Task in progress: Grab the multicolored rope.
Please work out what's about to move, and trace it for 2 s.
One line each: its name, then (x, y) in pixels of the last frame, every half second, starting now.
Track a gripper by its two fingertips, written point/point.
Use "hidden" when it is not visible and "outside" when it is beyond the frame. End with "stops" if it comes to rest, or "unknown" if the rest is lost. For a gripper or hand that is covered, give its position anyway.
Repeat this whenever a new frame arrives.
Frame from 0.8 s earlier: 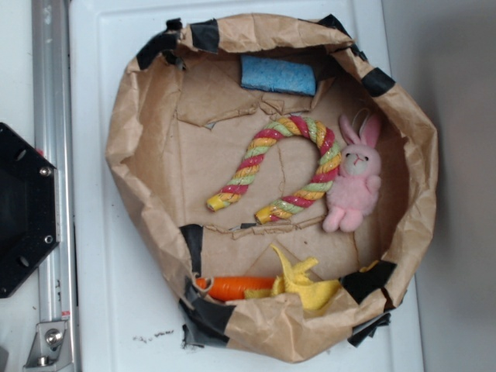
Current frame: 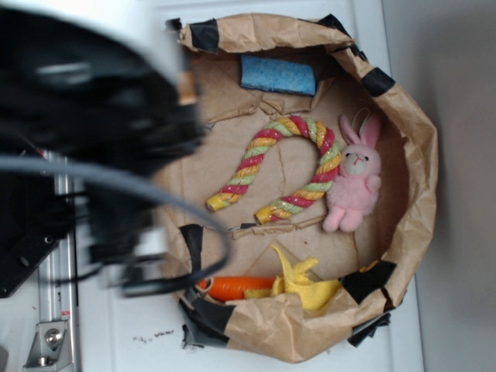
multicolored rope: (281, 167) (281, 167) (281, 167) (267, 164) (260, 163)
black robot gripper: (116, 155)/(167, 151) (233, 153)/(286, 150) (302, 170)/(349, 169) (288, 171)/(322, 169) (279, 172)/(306, 169)

